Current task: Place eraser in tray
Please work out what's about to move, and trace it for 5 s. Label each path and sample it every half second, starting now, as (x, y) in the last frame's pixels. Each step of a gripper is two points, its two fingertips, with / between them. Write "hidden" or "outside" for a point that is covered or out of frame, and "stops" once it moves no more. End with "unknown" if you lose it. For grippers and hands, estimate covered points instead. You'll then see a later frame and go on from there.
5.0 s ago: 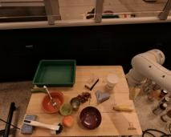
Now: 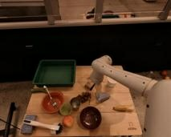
robot's right gripper: (97, 94)/(88, 81) (97, 94)/(88, 81) (97, 94)/(88, 81) (97, 94)/(88, 81) (97, 94)/(89, 81) (97, 94)/(89, 81) (97, 92)/(89, 79) (96, 91)/(89, 80) (93, 87)/(90, 83) (92, 85)/(92, 84) (93, 84)/(92, 84)

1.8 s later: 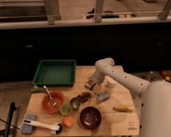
black and white eraser: (92, 83) (92, 83) (92, 83) (92, 83) (93, 83) (93, 84) (94, 84) (92, 84) (90, 83) (88, 82) (86, 81)
robot's right gripper: (97, 94)/(89, 81) (97, 94)/(89, 81) (97, 92)/(89, 80) (97, 91)/(89, 79) (94, 88)/(89, 81) (92, 85)/(92, 84) (93, 85)/(92, 84) (93, 84)/(92, 84) (93, 84)/(93, 83) (94, 80)/(93, 80) (90, 79)/(89, 78)

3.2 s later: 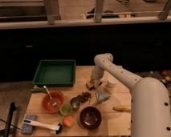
black and white eraser: (94, 84) (92, 83) (89, 82) (87, 81) (85, 80) (83, 79) (80, 78) (78, 77) (76, 76) (74, 75) (72, 74)
robot's right gripper: (93, 84)/(92, 84) (93, 84)/(92, 83) (94, 82)/(93, 81) (92, 79)/(91, 78) (88, 79)/(87, 78) (85, 77)/(84, 77) (81, 76)/(81, 76) (78, 75)/(78, 74) (75, 75)/(75, 74) (72, 74)/(72, 74) (70, 74)/(69, 73)

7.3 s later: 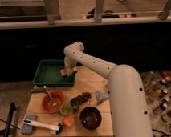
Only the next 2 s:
black and white eraser: (68, 72) (65, 72) (61, 72) (60, 71) (59, 72)
robot's right gripper: (67, 72)/(66, 71) (64, 72)/(64, 72) (60, 72)/(59, 71) (58, 72)/(58, 71) (56, 72)/(56, 71)

